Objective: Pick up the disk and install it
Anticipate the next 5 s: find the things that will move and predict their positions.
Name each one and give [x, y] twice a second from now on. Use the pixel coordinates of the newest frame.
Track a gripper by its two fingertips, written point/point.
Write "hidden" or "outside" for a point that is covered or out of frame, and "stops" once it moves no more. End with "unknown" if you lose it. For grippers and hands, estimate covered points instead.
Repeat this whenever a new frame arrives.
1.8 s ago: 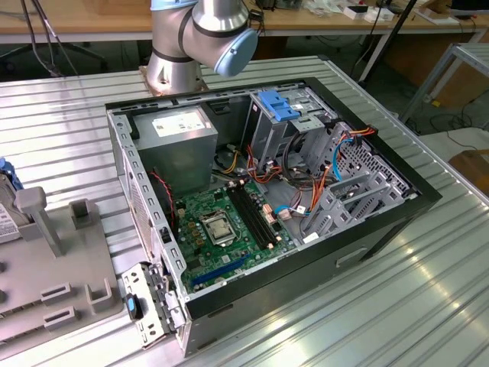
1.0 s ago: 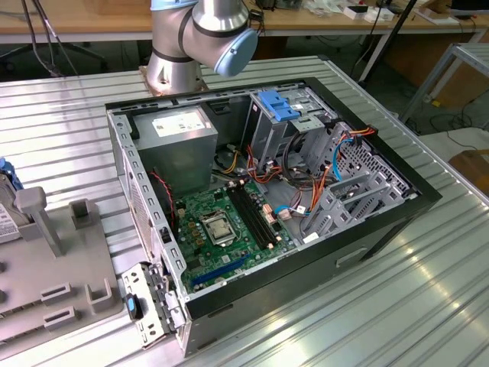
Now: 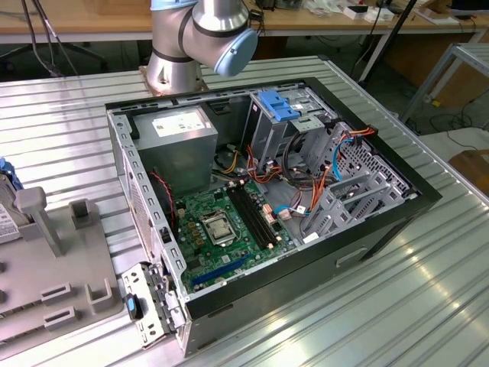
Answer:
hard disk in blue caddy: [5, 202] [5, 199] [4, 195] [3, 191] [3, 186] [2, 179] [2, 174] [2, 169] [2, 165] hidden hidden

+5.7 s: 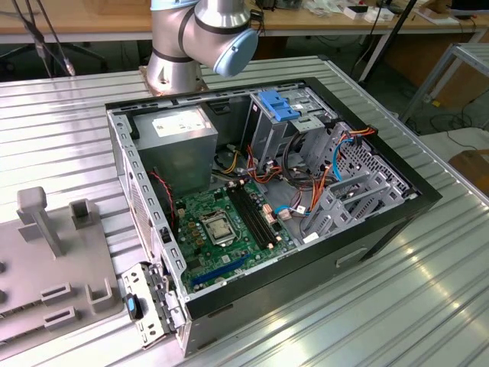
hard disk in blue caddy: hidden hidden hidden hidden hidden hidden hidden hidden [9, 77] [19, 70] [43, 65]
gripper: outside outside outside outside outside outside outside outside outside outside [3, 33]/[3, 46]

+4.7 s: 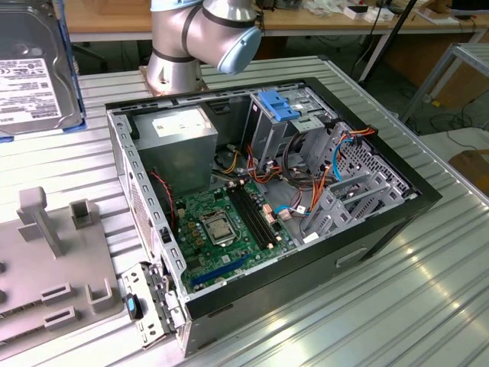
hard disk in blue caddy: [23, 67] [55, 64] [84, 63] [114, 61] [138, 60] [164, 59] [180, 57] [193, 57] [200, 57] [207, 63] [215, 68]
gripper: outside [20, 32]/[22, 45] [49, 31]/[51, 43] [81, 30]/[86, 42] [110, 28]/[116, 40] [139, 27]/[146, 38] [160, 27]/[167, 37] [173, 26]/[181, 37] [180, 29]/[188, 39] [186, 34]/[194, 45] [195, 38]/[204, 49]

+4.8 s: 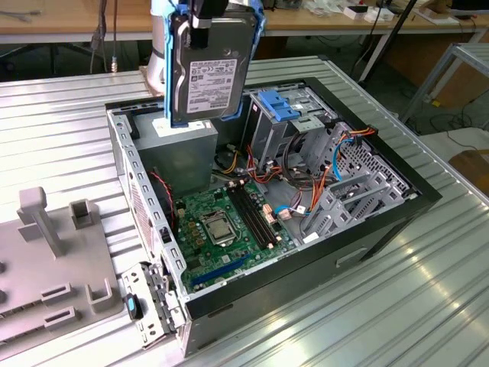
hard disk in blue caddy: [211, 67] [222, 69] [233, 72] [245, 75] [256, 82] [265, 90] [271, 95] [274, 98] stops
gripper: [190, 37]/[198, 48] [206, 39]/[215, 50] [219, 40]/[228, 51] [229, 45]/[239, 56] [240, 54]/[250, 65] [248, 61]/[259, 73] [256, 68]/[268, 81] [261, 71]/[272, 84] stops

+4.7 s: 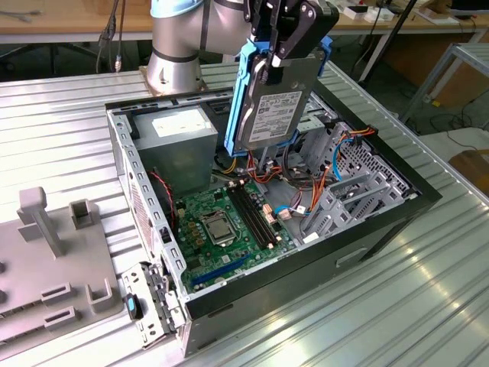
hard disk in blue caddy: [275, 98] [275, 98] [279, 98] [290, 99] [297, 103] [301, 108] [304, 111] [311, 116] [319, 121] [325, 124] [329, 126]
gripper: [261, 71]/[273, 83] [261, 71]/[273, 83] [267, 70]/[279, 83] [279, 72]/[291, 84] [284, 76]/[296, 88] [289, 82]/[301, 95] [292, 84]/[304, 97] [299, 89]/[312, 102] [306, 93]/[319, 106] [312, 99]/[325, 112] [319, 100]/[332, 114]

